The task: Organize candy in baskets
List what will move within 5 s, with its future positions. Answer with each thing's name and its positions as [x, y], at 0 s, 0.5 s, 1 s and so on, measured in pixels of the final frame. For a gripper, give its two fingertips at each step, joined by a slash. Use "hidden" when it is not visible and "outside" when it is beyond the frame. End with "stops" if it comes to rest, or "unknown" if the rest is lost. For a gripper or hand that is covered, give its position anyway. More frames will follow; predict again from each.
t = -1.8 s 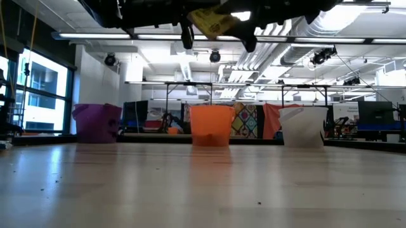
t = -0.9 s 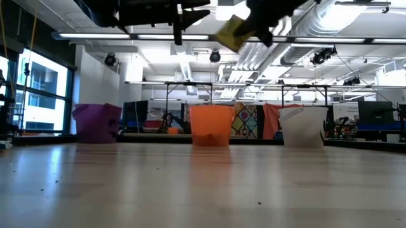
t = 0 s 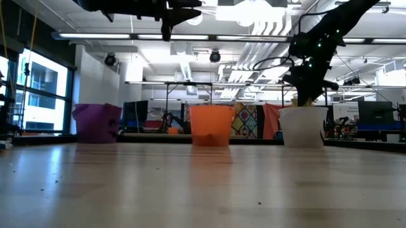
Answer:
red candy packet: hidden hidden hidden hidden hidden hidden [398, 81] [339, 68] [240, 46] [194, 31] [186, 24]
robot's left gripper: [200, 12]/[201, 5] [182, 24]/[182, 22] [170, 28]/[170, 28] [169, 30]/[169, 30] [169, 27]/[169, 27] [169, 26]/[169, 26] [169, 26]/[169, 26] [167, 37]/[167, 31] [179, 43]/[180, 27] [186, 32]/[187, 19] [186, 25]/[186, 25]
robot's right gripper: [299, 108]/[302, 108] [295, 86]/[307, 89] [362, 63]/[363, 66] outside outside outside outside [284, 67]/[284, 68] [220, 37]/[220, 37] [190, 18]/[190, 18] [188, 16]/[189, 17]

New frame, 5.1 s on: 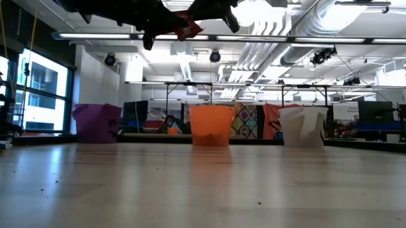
red candy packet: [185, 25] [138, 63] [103, 87] hidden [101, 110] stops
white wrapped candy: [3, 145] [3, 145] [3, 145] [3, 145] [3, 145] [3, 145] [3, 145] [3, 145] [9, 140] [36, 115] hidden
robot's left gripper: [186, 27]/[186, 26] [142, 63]/[142, 63] [103, 87]/[103, 87] [102, 108]/[103, 108] [98, 103]/[105, 104] [99, 74]/[104, 72] [22, 97]/[21, 96] outside outside [55, 81]/[55, 81] [161, 2]/[161, 2]
robot's right gripper: [188, 15]/[190, 18] [193, 11]/[203, 25] [195, 14]/[204, 28] [195, 15]/[204, 29] [196, 16]/[204, 30] [201, 22]/[205, 32] [209, 26]/[212, 35] [209, 24]/[212, 33] [209, 23]/[212, 33] [209, 18]/[210, 28] outside/[200, 8]

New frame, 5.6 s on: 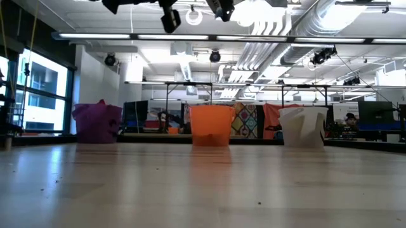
robot's left gripper: outside outside outside [144, 10]/[144, 1] [132, 21]/[132, 15] [98, 47]/[96, 37] outside outside outside outside outside
robot's right gripper: outside outside outside/[206, 1] [210, 83]/[210, 84] [212, 107]/[213, 109] [206, 100]/[215, 108] [214, 91]/[215, 91] [232, 77]/[232, 77] [240, 60]/[240, 60] stops

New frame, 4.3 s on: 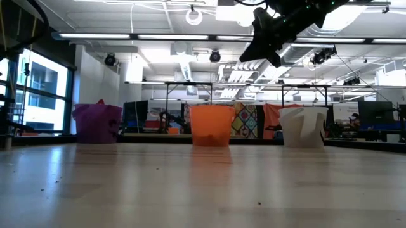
red candy packet: hidden hidden [113, 58] [100, 80] hidden hidden hidden hidden hidden hidden hidden
robot's left gripper: outside outside [99, 58]/[99, 58] [93, 74]/[93, 74] [83, 84]/[84, 84] [89, 87]/[93, 87] [104, 97]/[104, 97] [109, 114]/[109, 114] [139, 74]/[139, 73] [174, 41]/[174, 41] [159, 55]/[159, 55]
robot's right gripper: [241, 61]/[241, 61] [241, 61]/[241, 61] [240, 60]/[240, 60] [240, 60]/[240, 60] [240, 60]/[240, 60] [240, 60]/[240, 60] [240, 60]/[240, 60] [240, 60]/[240, 60] [242, 41]/[242, 41] [265, 50]/[265, 50] [296, 63]/[296, 63]

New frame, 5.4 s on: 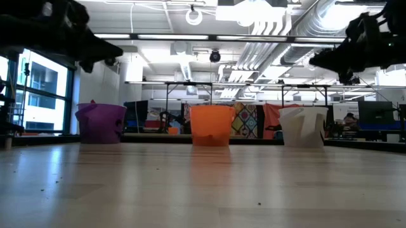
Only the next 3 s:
robot's left gripper: [124, 53]/[124, 53] [108, 61]/[108, 61] [110, 64]/[110, 64] stops
robot's right gripper: [309, 64]/[309, 64] [307, 69]/[307, 69] [306, 75]/[306, 75] stops

